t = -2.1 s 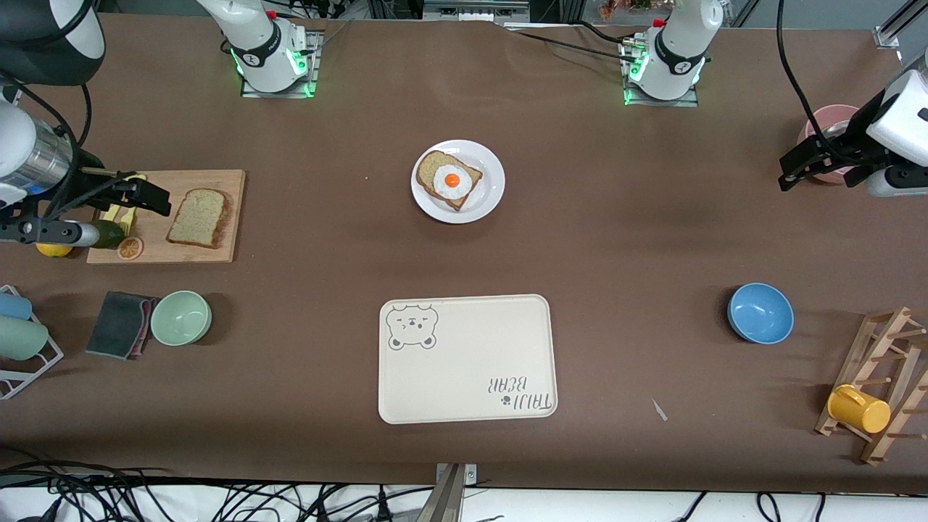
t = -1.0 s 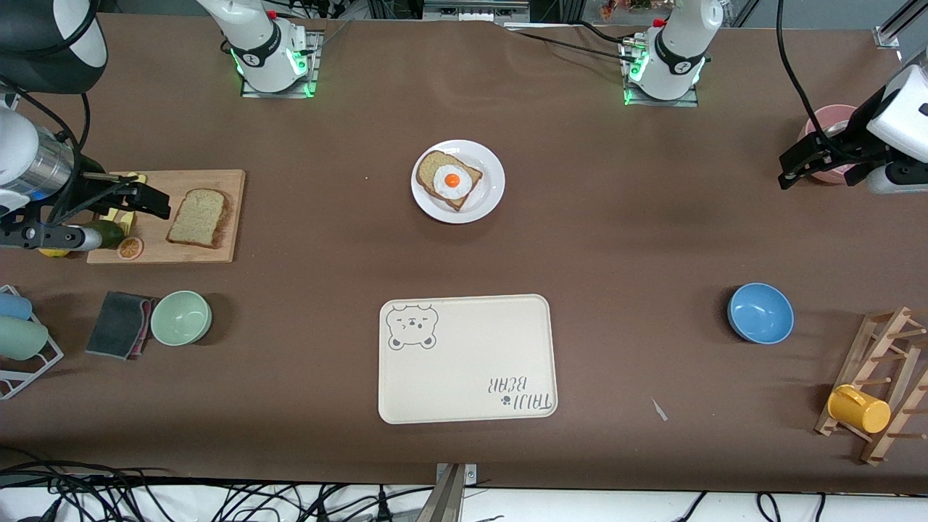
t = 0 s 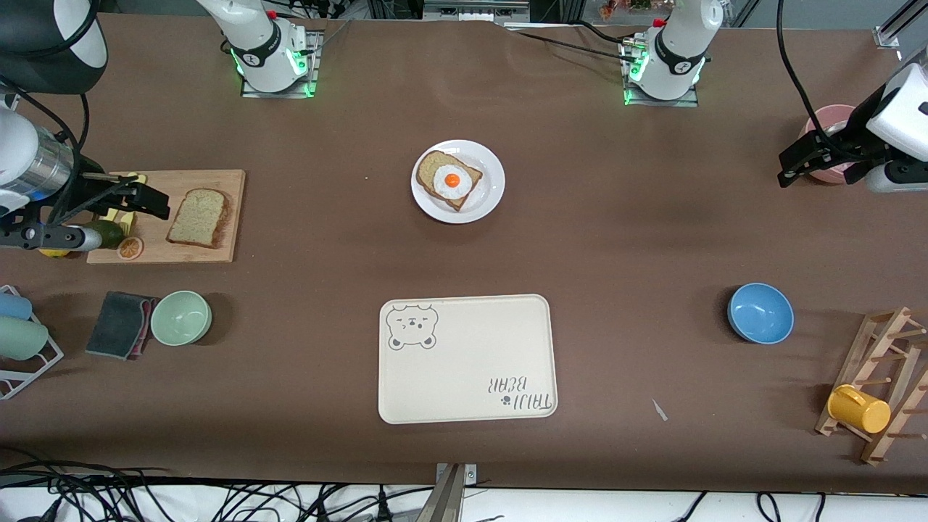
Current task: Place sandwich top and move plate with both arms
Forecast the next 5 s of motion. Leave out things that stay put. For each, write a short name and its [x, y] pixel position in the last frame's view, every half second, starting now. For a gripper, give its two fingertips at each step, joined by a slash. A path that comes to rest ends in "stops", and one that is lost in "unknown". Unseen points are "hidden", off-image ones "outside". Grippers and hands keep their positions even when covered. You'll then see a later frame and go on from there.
robot's right gripper: [110, 211]/[165, 214] [105, 216]/[161, 220] [112, 224]/[166, 226] [136, 238]/[187, 239] [168, 243]/[213, 244] [196, 237]/[232, 240] [195, 231]/[226, 237] stops

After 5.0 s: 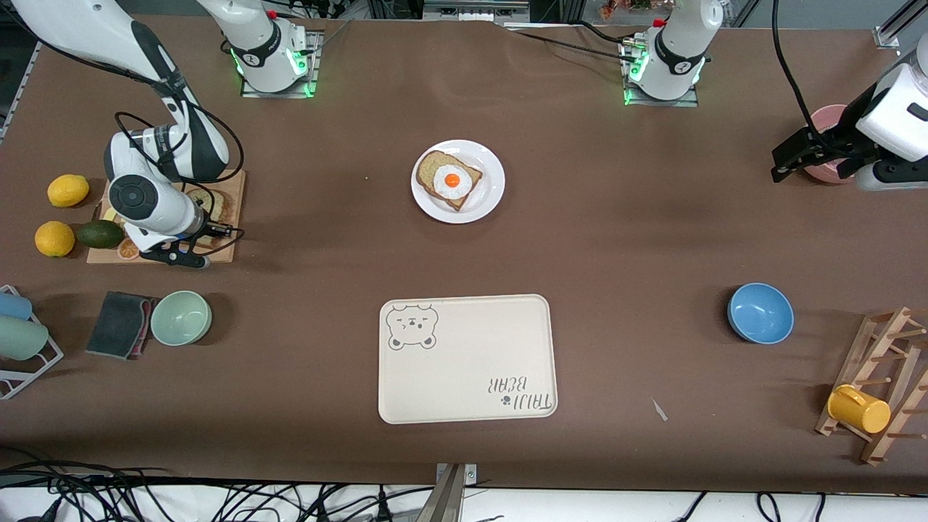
plain bread slice: [199, 218] [199, 218] [199, 218] [201, 216] [235, 209] hidden [448, 181] stops
robot's right gripper: [202, 230]/[224, 234] [207, 230]/[214, 231] [208, 229]/[214, 230] [207, 230]/[210, 230] [247, 224]/[250, 225] [331, 198]/[334, 198] [423, 184]/[425, 185] [465, 181]/[467, 182] [470, 176]/[472, 177] [464, 183]/[467, 184] [453, 180]/[481, 193]

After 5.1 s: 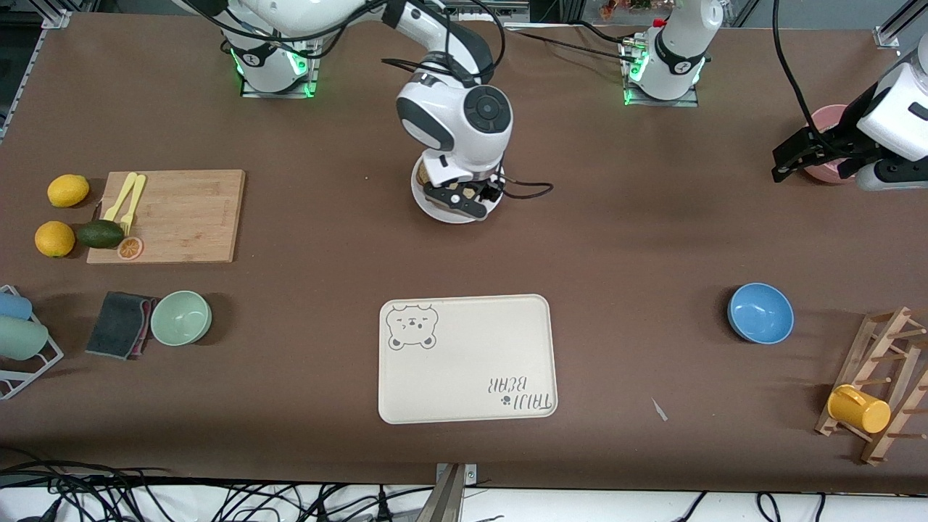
robot's left gripper: [777, 175]/[838, 173] [777, 175]/[837, 173] [776, 176]/[836, 172] [776, 176]/[836, 172] [760, 193]/[816, 190] [725, 207]/[773, 205] [675, 207]/[714, 209] [623, 202]/[653, 207] [570, 186]/[596, 193] [525, 176]/[548, 185] [508, 183]/[527, 194]
robot's right gripper: [450, 183]/[479, 196] [385, 222]/[426, 238] [306, 248]/[349, 261] [243, 246]/[290, 258] [179, 244]/[230, 253] [133, 239]/[187, 247] [95, 226]/[148, 233] [76, 212]/[131, 218] stops

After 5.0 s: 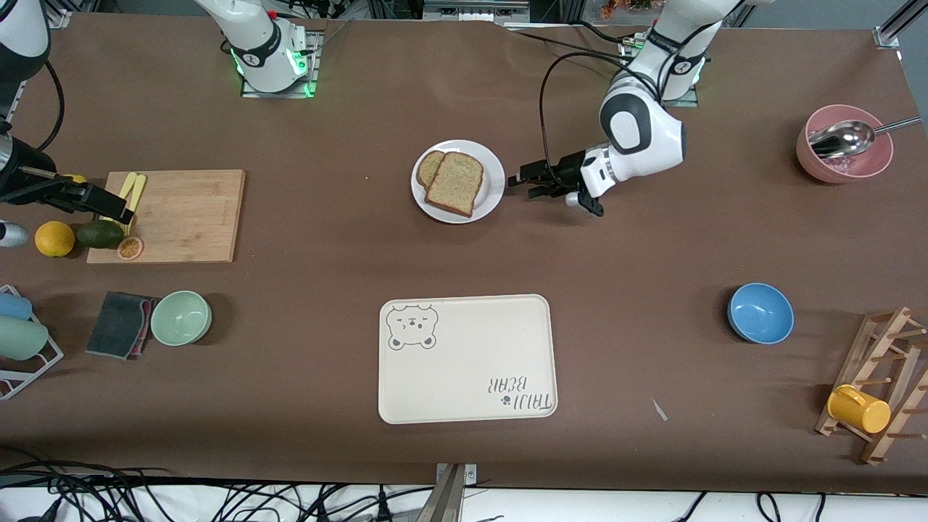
plain bread slice: [455, 183] [455, 183] [455, 183] [455, 183] [452, 183] [452, 199] [454, 230] [456, 260] [462, 301] [471, 348] [470, 361]
white round plate: [458, 181] [458, 181] [458, 181] [458, 181] [455, 181] [454, 198] [455, 228] [456, 257] [461, 297] [468, 342] [466, 356]
darker toast slice: [448, 180] [448, 180] [448, 180] [448, 180] [445, 180] [443, 197] [443, 227] [442, 257] [447, 298] [454, 344] [453, 357]
robot's left gripper: [508, 183]/[526, 194] [498, 183]/[515, 195] [493, 183]/[508, 194] [489, 182]/[499, 190] [485, 181]/[492, 186] [488, 185]/[489, 186] [492, 206]/[493, 207] [492, 243]/[493, 243] [498, 289]/[499, 289] [504, 323]/[505, 323] [500, 337]/[500, 336]
robot's right gripper: [78, 208]/[128, 218] [85, 209]/[136, 218] [84, 211]/[137, 217] [85, 211]/[138, 217] [85, 212]/[138, 217] [89, 215]/[144, 216] [90, 216]/[144, 216] [88, 219]/[143, 219] [89, 223]/[143, 223] stops

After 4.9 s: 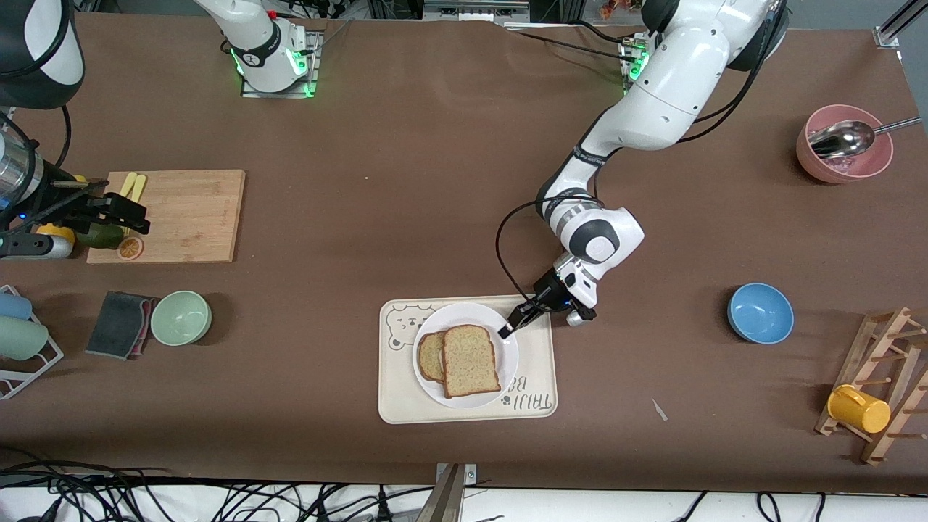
robot's left gripper: [500, 336]/[501, 335] [498, 340]/[504, 338] [509, 329]/[523, 326] [534, 306]/[551, 306] [552, 310]/[564, 309] [577, 291]/[596, 288] [624, 277]/[653, 275] [680, 269]/[721, 263] [744, 243]/[792, 234] [767, 222]/[820, 212] [784, 216]/[837, 208]

